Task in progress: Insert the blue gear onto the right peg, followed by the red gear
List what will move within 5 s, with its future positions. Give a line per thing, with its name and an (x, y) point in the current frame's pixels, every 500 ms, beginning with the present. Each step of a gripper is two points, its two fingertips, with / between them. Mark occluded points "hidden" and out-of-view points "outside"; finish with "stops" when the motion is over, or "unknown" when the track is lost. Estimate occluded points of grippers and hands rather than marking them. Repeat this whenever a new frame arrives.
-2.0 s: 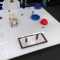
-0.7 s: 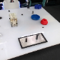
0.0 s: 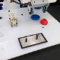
blue gear: (36, 17) (36, 17) (36, 17) (37, 17) (39, 15) (41, 14) (42, 15) (42, 20) (42, 28) (42, 35) (42, 34)
robot gripper: (31, 14)/(44, 12) (31, 19)/(43, 17) (31, 20)/(43, 18) (33, 19)/(42, 18) (35, 18)/(44, 16) (36, 17)/(46, 15) (37, 18)/(48, 16) (37, 24)/(49, 22) (36, 32)/(49, 29) (36, 39)/(49, 37) (36, 39)/(49, 36)

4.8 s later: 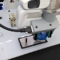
blue gear: (42, 35) (42, 33) (41, 33) (40, 33) (39, 34) (38, 34) (38, 34) (38, 35) (38, 35) (38, 36) (38, 38)
robot gripper: (36, 40)/(49, 37) (36, 38)/(49, 36) (35, 37)/(48, 35) (34, 38)/(47, 35) (32, 38)/(46, 36) (32, 38)/(45, 36) (32, 39)/(45, 36) (32, 39)/(46, 36) (32, 39)/(46, 37) (32, 40)/(45, 38) (32, 42)/(45, 39)

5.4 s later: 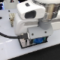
red gear: hidden hidden hidden (44, 22) (44, 22) (44, 22) (44, 22) (44, 22) (45, 21) (47, 19) (46, 17)
robot gripper: (32, 43)/(44, 41) (32, 39)/(50, 35) (34, 30)/(52, 27) (39, 23)/(55, 21) (41, 22)/(56, 19) (39, 23)/(53, 21) (38, 24)/(51, 22) (38, 25)/(50, 22) (40, 23)/(50, 21) (42, 21)/(51, 19) (42, 20)/(51, 18)

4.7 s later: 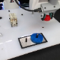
red gear: (47, 18) (46, 17) (44, 17) (43, 20) (42, 26) (42, 31) (40, 34) (40, 33) (40, 31) (39, 34) (38, 34)
robot gripper: (43, 20)/(51, 18) (41, 19)/(50, 18) (39, 20)/(49, 18) (38, 23)/(48, 22) (37, 29)/(47, 27) (36, 34)/(47, 32) (35, 37)/(45, 35) (35, 36)/(46, 34) (35, 34)/(46, 32) (33, 37)/(44, 35) (33, 37)/(44, 35)

